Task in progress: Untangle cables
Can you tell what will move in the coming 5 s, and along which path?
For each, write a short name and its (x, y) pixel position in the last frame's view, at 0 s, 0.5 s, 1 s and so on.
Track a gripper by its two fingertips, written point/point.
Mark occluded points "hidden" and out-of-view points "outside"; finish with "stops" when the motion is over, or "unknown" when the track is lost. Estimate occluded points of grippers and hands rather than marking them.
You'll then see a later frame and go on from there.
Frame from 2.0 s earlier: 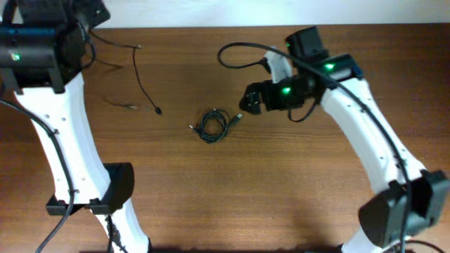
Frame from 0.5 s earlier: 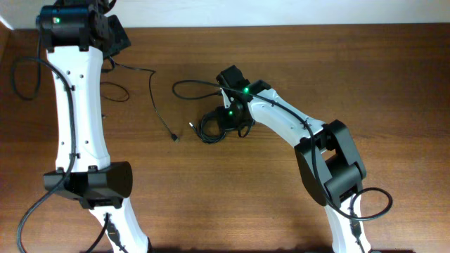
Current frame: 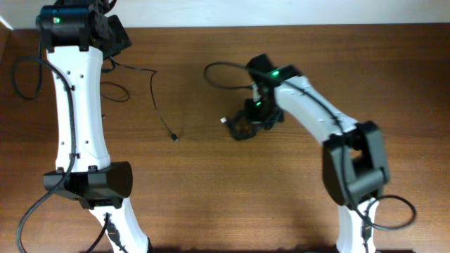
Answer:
thin black cable: (130, 86) (130, 86) (134, 85) (144, 78) (176, 49) (174, 46) (130, 54) (104, 61) (96, 67) (90, 69) (78, 65)
coiled black USB cable: (246, 124) (251, 117) (244, 120) stops
kinked black USB cable: (248, 124) (253, 116) (246, 120) (247, 124) stops
robot's left gripper: (108, 48)/(108, 48) (111, 48)/(111, 48) (112, 48)/(112, 48) (141, 34)/(141, 34) outside outside (81, 24)/(82, 24) (17, 83)/(44, 65) (46, 88)/(69, 73) (52, 93)/(52, 93) (17, 26)/(17, 26)
robot's right gripper: (254, 125)/(254, 125) (252, 118)/(252, 118) (233, 117)/(261, 117) (231, 119)/(261, 119) (231, 120)/(261, 120) (232, 121)/(262, 122) (232, 122)/(263, 123) (234, 125)/(264, 125) stops

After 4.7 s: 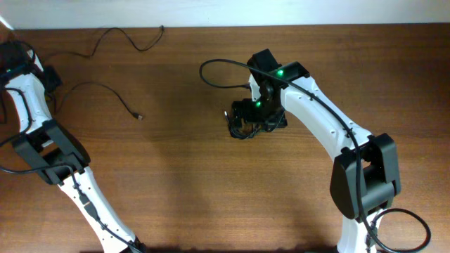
thin black cable: (87, 69) (73, 63) (68, 63) (66, 66) (66, 66) (66, 65) (67, 62) (72, 58) (76, 56) stops
robot's left gripper: (50, 84)/(50, 84) outside/(20, 19) (7, 62)/(42, 51) (61, 91)/(87, 74) (59, 113)/(76, 100) (69, 106)/(74, 102) (80, 82)/(80, 82) (100, 41)/(107, 28) (88, 63)/(107, 44) (68, 62)/(91, 42) (127, 43)/(151, 29)
robot's right gripper: (233, 126)/(264, 127) (234, 127)/(264, 127) (234, 127)/(264, 128) (233, 126)/(264, 127) (232, 129)/(263, 129) (232, 129)/(263, 129) (232, 129)/(263, 129) (232, 129)/(263, 129) (232, 129)/(263, 129) (232, 129)/(263, 130) (253, 122)/(288, 123)

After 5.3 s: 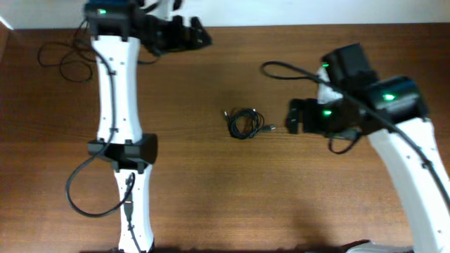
coiled black USB cable: (245, 124) (245, 124) (245, 124) (245, 124) (245, 124) (245, 124) (244, 125) (241, 128) (230, 124) (224, 116) (226, 112)
kinked black USB cable: (247, 124) (247, 124) (247, 124) (247, 124) (247, 124) (247, 124) (246, 124) (243, 128) (232, 124) (226, 116) (228, 112)
robot's left gripper: (184, 45)/(213, 41) (176, 86)/(213, 89) (188, 119)/(220, 121) (151, 115)/(184, 107) (147, 115)/(180, 106) (147, 115)/(180, 106) (147, 115)/(180, 106) (147, 115)/(180, 106) (167, 113)/(198, 105) (189, 113)/(218, 112) (191, 115)/(214, 114)
robot's right gripper: (291, 123)/(329, 129) (312, 118)/(350, 129) (299, 113)/(335, 124) (254, 115)/(285, 120) (241, 119)/(262, 121) (245, 117)/(255, 117) (248, 119)/(257, 119) (250, 122)/(250, 122) (234, 112)/(234, 112) (227, 107)/(228, 107) (230, 103)/(230, 103)

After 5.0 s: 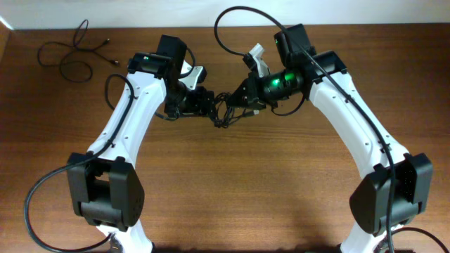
coiled black USB cable: (226, 112) (218, 120) (205, 129) (203, 130) (206, 128) (229, 112) (244, 102) (251, 97) (255, 94) (257, 92) (247, 97)
kinked black USB cable: (228, 111) (220, 120) (206, 129) (205, 130) (208, 128) (231, 113) (246, 103) (253, 98) (258, 96) (263, 97) (258, 100)
robot's left gripper: (191, 114)/(215, 113) (170, 118)/(193, 115) (170, 117)/(190, 114) (209, 127)/(229, 127) (214, 128)/(214, 128) (238, 99)/(238, 99) (248, 90)/(248, 90) (258, 75)/(258, 75) (251, 64)/(251, 64) (233, 60)/(233, 60) (200, 86)/(200, 86)
robot's right gripper: (229, 103)/(229, 103) (274, 113)/(274, 113) (273, 109)/(286, 112) (270, 109)/(288, 113) (270, 109)/(288, 113) (263, 108)/(283, 113) (246, 99)/(265, 104) (246, 88)/(264, 94) (247, 91)/(253, 93) (271, 99)/(271, 100) (271, 101)/(272, 102)

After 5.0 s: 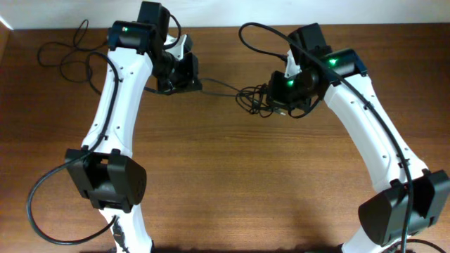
coiled black USB cable: (246, 97) (238, 98) (180, 103) (231, 102) (244, 98) (243, 97) (212, 98) (197, 100) (201, 99) (208, 96) (209, 97)
kinked black USB cable: (257, 100) (250, 102) (183, 105) (233, 104) (248, 103) (252, 103) (250, 105) (246, 108) (254, 103) (269, 92) (273, 96)
robot's left gripper: (198, 87)/(198, 87) (188, 88)/(188, 88) (163, 86)/(163, 86) (217, 83)/(217, 83) (235, 77)/(235, 77) (241, 75)/(241, 75) (174, 91)/(174, 91) (162, 89)/(162, 89) (161, 90)/(163, 90) (161, 91)/(161, 91) (163, 97)/(163, 97)
robot's right gripper: (270, 102)/(270, 102) (263, 104)/(264, 104) (268, 98)/(274, 100) (263, 97)/(278, 102) (251, 103)/(267, 106) (270, 108)/(271, 108) (288, 111)/(288, 111) (286, 113)/(286, 113) (289, 96)/(290, 96) (314, 87)/(314, 87) (328, 85)/(329, 85)

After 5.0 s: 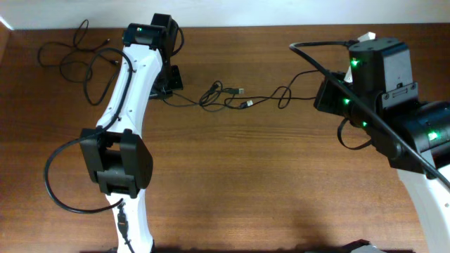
coiled black USB cable: (209, 97) (200, 98) (199, 109) (198, 119) (209, 142) (216, 149) (216, 143) stops
kinked black USB cable: (273, 96) (285, 98) (288, 104) (291, 110) (290, 114) (307, 87) (345, 35) (321, 72) (328, 117) (315, 118) (307, 117)
robot's left gripper: (163, 97)/(163, 97) (154, 97)/(154, 97) (155, 98)/(155, 98) (160, 100)/(193, 91) (177, 96)/(207, 91) (214, 100)/(232, 102) (218, 105)/(229, 107) (223, 109)/(233, 111) (246, 99)/(255, 100) (273, 97)/(279, 102) (291, 89)/(298, 97)
robot's right gripper: (328, 85)/(329, 85) (358, 89)/(358, 90) (377, 93)/(377, 94) (354, 91)/(354, 91) (336, 89)/(336, 90) (313, 43)/(313, 43) outside (365, 16)/(365, 16) (344, 67)/(344, 67) (324, 75)/(324, 75) (298, 69)/(298, 69)

